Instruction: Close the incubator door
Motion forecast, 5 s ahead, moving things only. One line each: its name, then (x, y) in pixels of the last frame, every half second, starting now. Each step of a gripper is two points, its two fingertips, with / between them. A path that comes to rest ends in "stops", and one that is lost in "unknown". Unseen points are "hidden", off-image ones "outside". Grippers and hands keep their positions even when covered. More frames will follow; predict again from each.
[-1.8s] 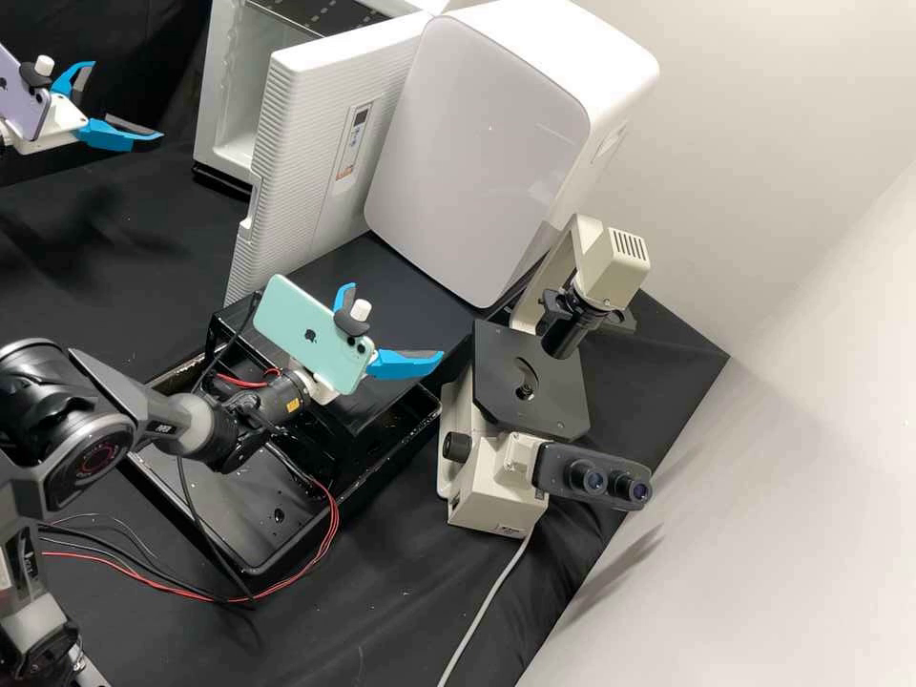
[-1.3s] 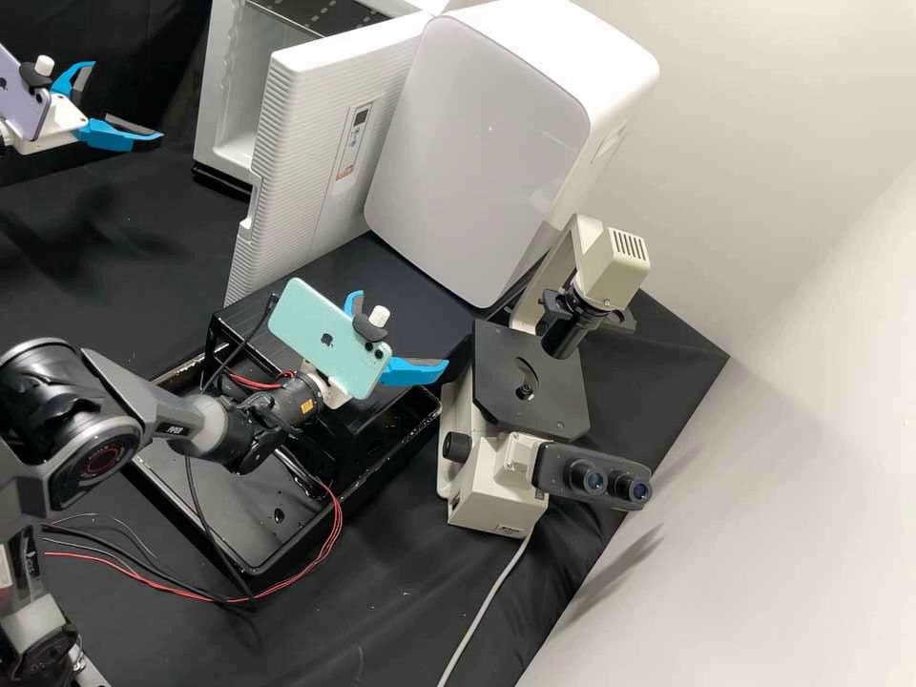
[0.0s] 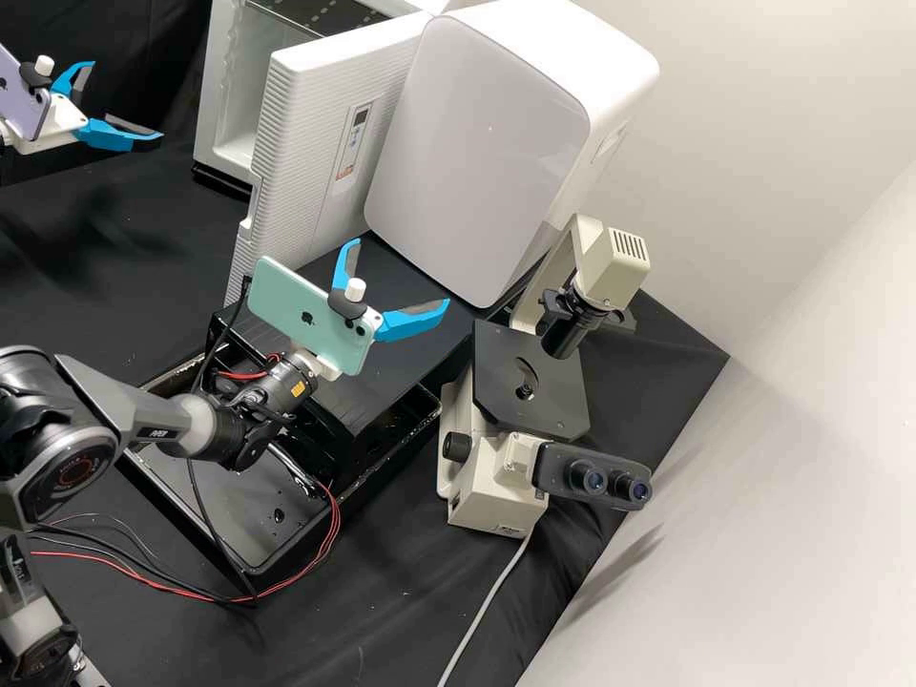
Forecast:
white ribbed incubator door: (321, 155) (321, 155) (321, 155) (321, 155) (321, 155) (321, 155) (321, 155) (321, 155) (307, 144) (295, 135) (289, 129)
robot's right gripper: (425, 297)/(380, 265) (425, 297)/(380, 264) (423, 294)/(378, 262) (422, 294)/(377, 262) (422, 294)/(377, 262) (419, 278)/(373, 247) (430, 209)/(381, 186) (429, 157)/(378, 137) (376, 87)/(319, 74) (358, 70)/(301, 59) (384, 50)/(329, 37)

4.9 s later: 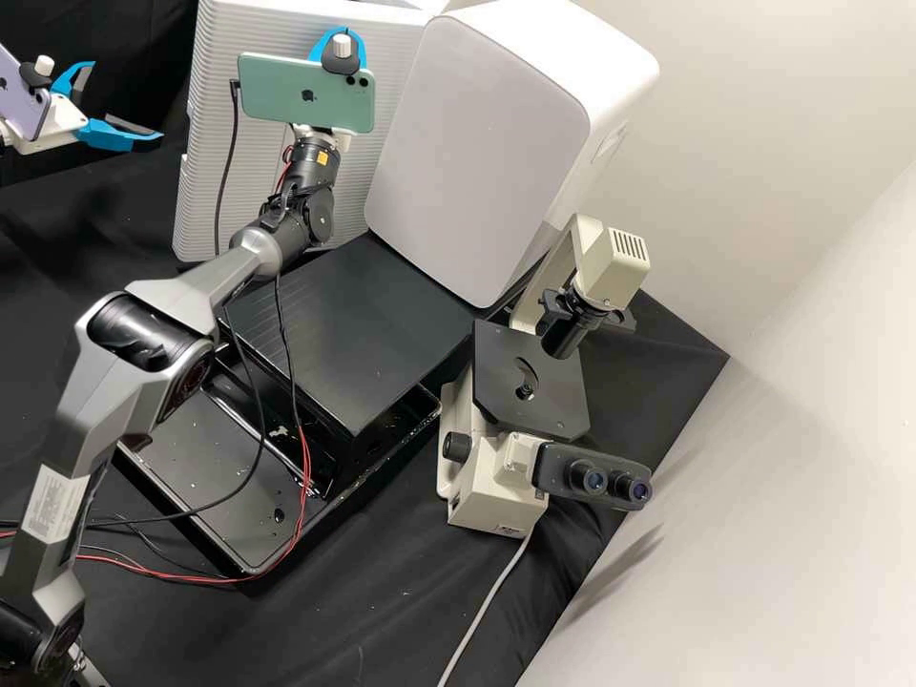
white ribbed incubator door: (289, 129) (289, 129) (289, 129) (286, 124) (285, 120) (285, 114) stops
robot's right gripper: (381, 50)/(325, 37) (391, 49)/(337, 38) (391, 38)/(337, 27) (358, 40)/(302, 30) (323, 14)/(265, 9) outside outside outside (245, 25)/(186, 35) (315, 46)/(260, 50) (359, 40)/(305, 39)

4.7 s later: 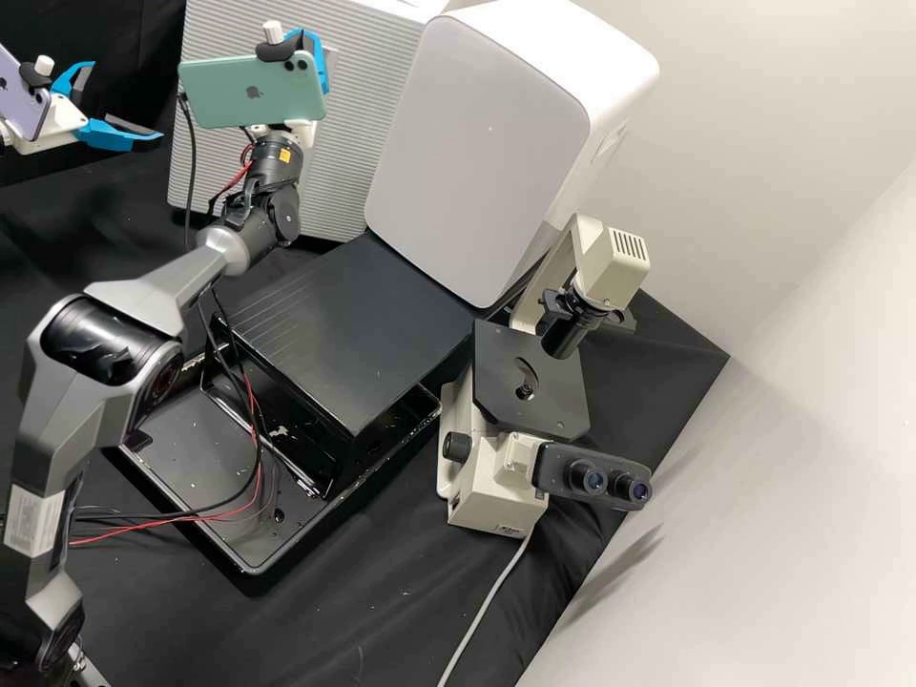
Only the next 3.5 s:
robot's right gripper: (337, 43)/(281, 43) (372, 44)/(321, 47) (407, 48)/(360, 49) (412, 46)/(367, 49) (412, 61)/(368, 64) (414, 58)/(370, 60) (400, 90)/(352, 83) (373, 95)/(318, 83)

